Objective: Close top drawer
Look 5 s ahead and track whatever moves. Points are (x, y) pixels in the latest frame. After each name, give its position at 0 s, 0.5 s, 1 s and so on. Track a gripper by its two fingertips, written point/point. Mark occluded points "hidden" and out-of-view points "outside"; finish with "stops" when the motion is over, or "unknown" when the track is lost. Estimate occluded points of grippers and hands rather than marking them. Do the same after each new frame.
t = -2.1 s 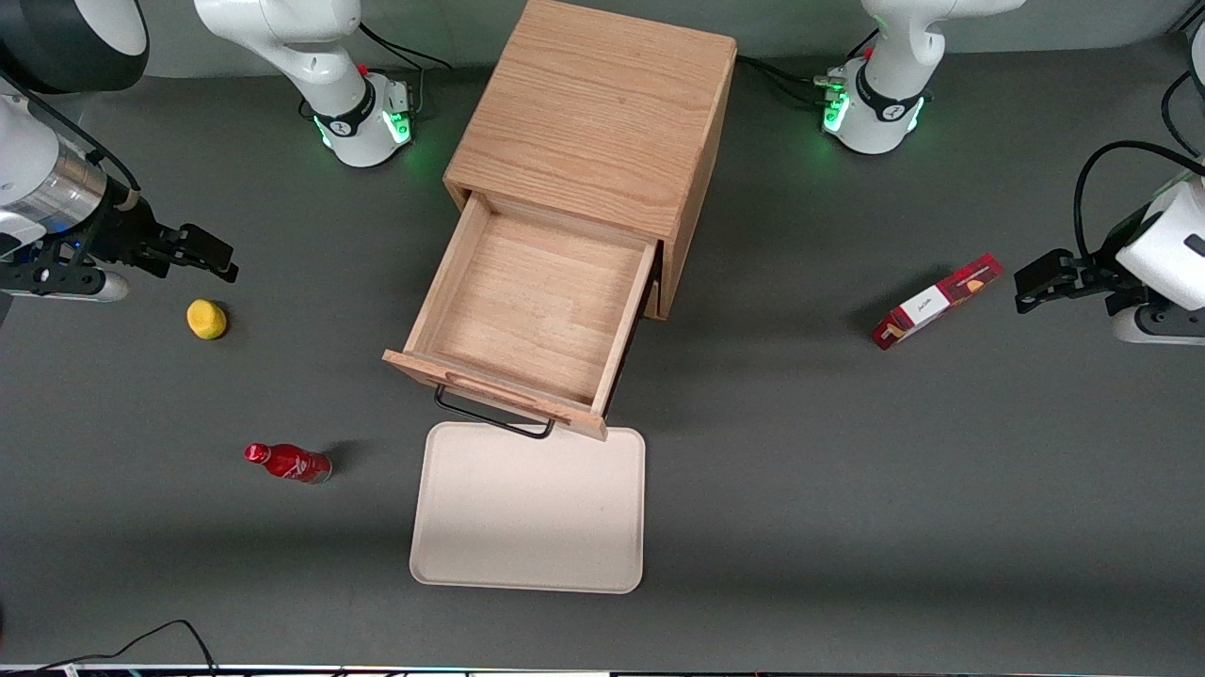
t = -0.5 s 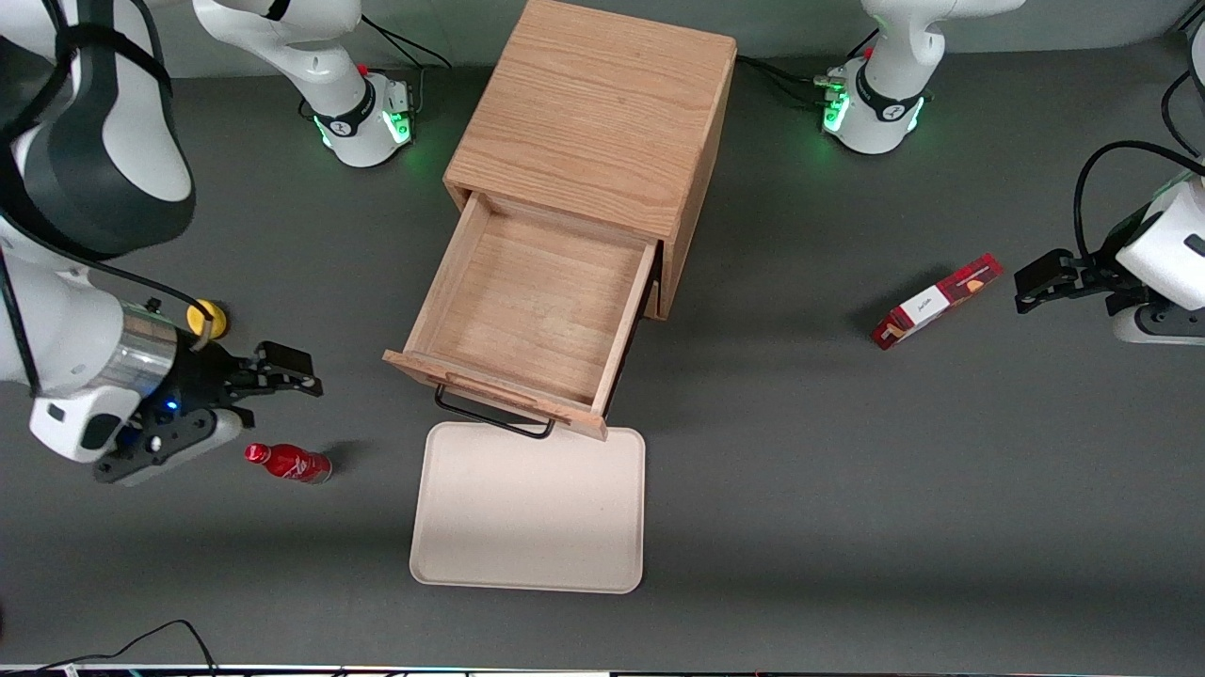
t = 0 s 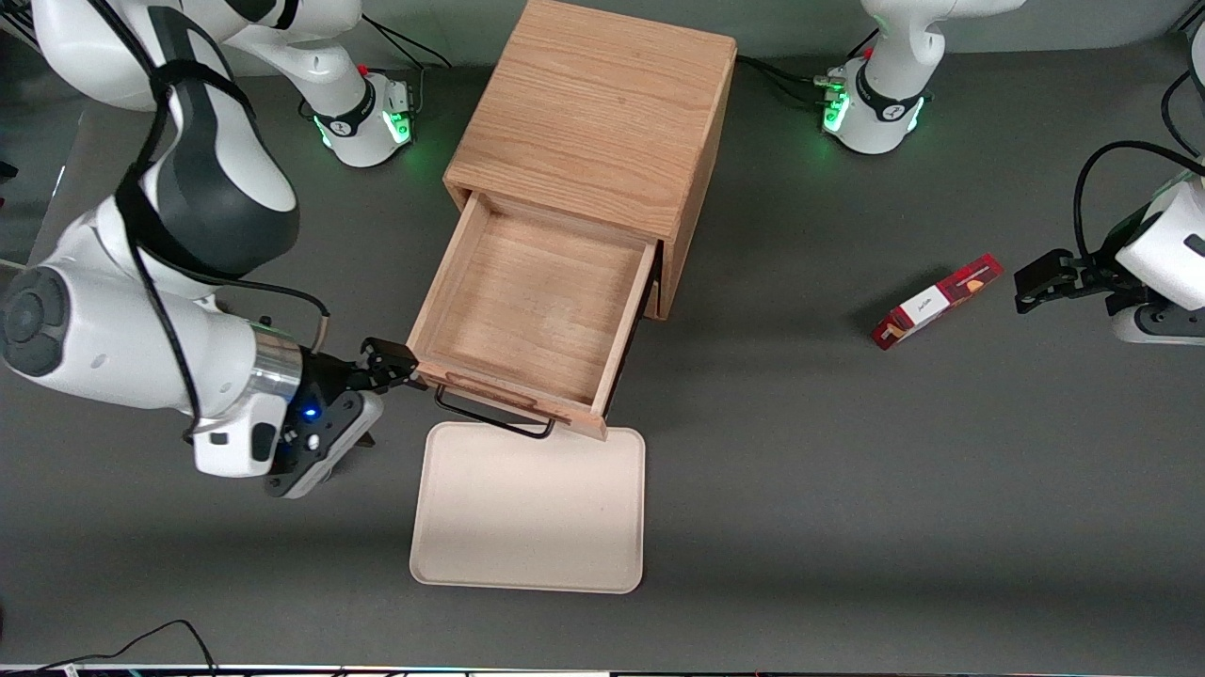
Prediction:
wooden top drawer: (529, 312) (529, 312) (529, 312) (529, 312) (529, 312) (529, 312) (530, 309) (533, 302) (536, 292) (542, 277) (549, 256)
gripper: (371, 438)/(420, 386) (426, 462)/(465, 404) (447, 462)/(481, 405) (447, 460)/(480, 404) (452, 460)/(483, 405) (455, 461)/(486, 407) (458, 462)/(488, 409) (464, 460)/(493, 406) (474, 452)/(502, 397) (482, 434)/(509, 379) (492, 410)/(518, 355)

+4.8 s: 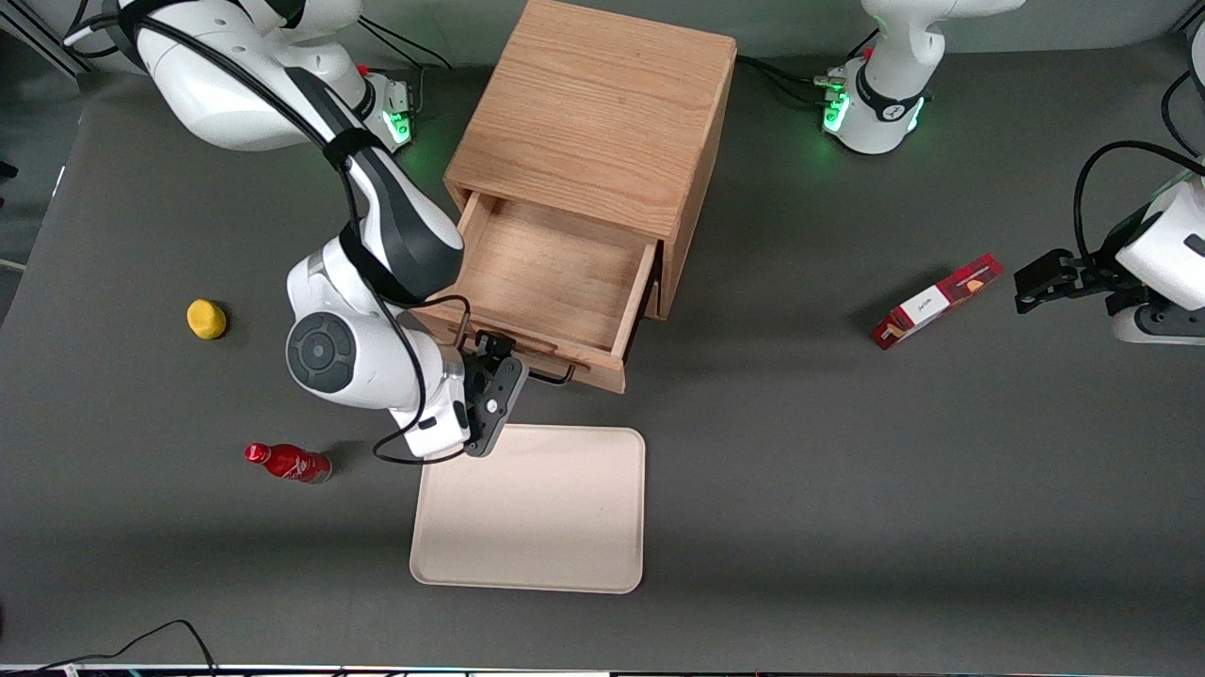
wooden top drawer: (546, 265) (554, 243) (562, 223) (569, 203) (576, 185) (582, 168) (585, 160) stops
gripper: (488, 419)/(514, 364) (496, 396)/(522, 342) (502, 371)/(526, 316) (511, 349)/(533, 293) (521, 332)/(543, 277) (530, 314)/(551, 260) (535, 304)/(556, 250) (538, 300)/(559, 246) (534, 295)/(557, 241) (507, 298)/(535, 239) (319, 328)/(372, 277)

